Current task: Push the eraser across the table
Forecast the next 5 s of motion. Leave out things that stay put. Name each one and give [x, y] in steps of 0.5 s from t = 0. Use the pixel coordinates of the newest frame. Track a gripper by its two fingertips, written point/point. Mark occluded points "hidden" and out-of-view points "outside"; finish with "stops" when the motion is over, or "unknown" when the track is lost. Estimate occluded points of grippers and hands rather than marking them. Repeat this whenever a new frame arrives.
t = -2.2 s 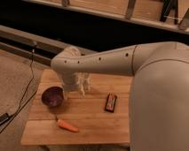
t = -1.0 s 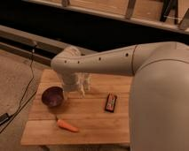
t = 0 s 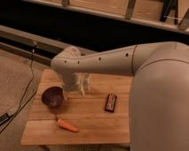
robot's right gripper: [66, 100]/[84, 98] [66, 100]/[84, 98] [66, 100]/[84, 98] [74, 97]/[92, 98] [89, 98]/[106, 101] [99, 97]/[116, 100] [105, 95]/[121, 101] [110, 96]/[125, 102] [114, 95]/[128, 101] [116, 96]/[131, 102] [116, 99]/[130, 105]

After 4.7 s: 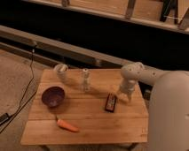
black and orange eraser: [111, 103] [111, 103] [108, 103] [106, 104] [104, 105] [102, 106] [100, 107] [98, 108] [93, 110] [90, 111] [88, 112]
robot's right gripper: [116, 97]/[131, 103] [116, 101]/[130, 107] [111, 101]/[125, 107] [106, 100]/[121, 105] [104, 101]/[118, 105] [101, 102]/[115, 105] [96, 104]/[110, 106] [93, 105]/[108, 106] [88, 105]/[103, 106] [83, 106]/[98, 107] [79, 109]/[94, 109]

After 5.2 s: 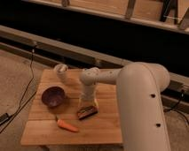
black and orange eraser: [87, 113] [80, 116] [74, 119] [74, 119] [74, 119] [74, 119] [74, 119] [74, 119] [74, 119] [73, 117] [73, 115]
orange carrot: [67, 125] [67, 125] [57, 132] stops
robot's right gripper: [79, 110]/[94, 111] [76, 113]/[91, 113] [73, 113]/[89, 114] [79, 111]/[94, 111] [82, 110]/[98, 110] [82, 117]/[98, 113] [79, 124]/[95, 118] [76, 128]/[92, 121] [74, 129]/[90, 121] [74, 127]/[89, 119] [75, 120]/[89, 113]

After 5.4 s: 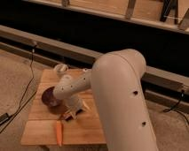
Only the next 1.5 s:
robot's right gripper: [74, 119]/[89, 111] [72, 118]/[86, 110] [70, 117]/[85, 109] [75, 115]/[90, 109]

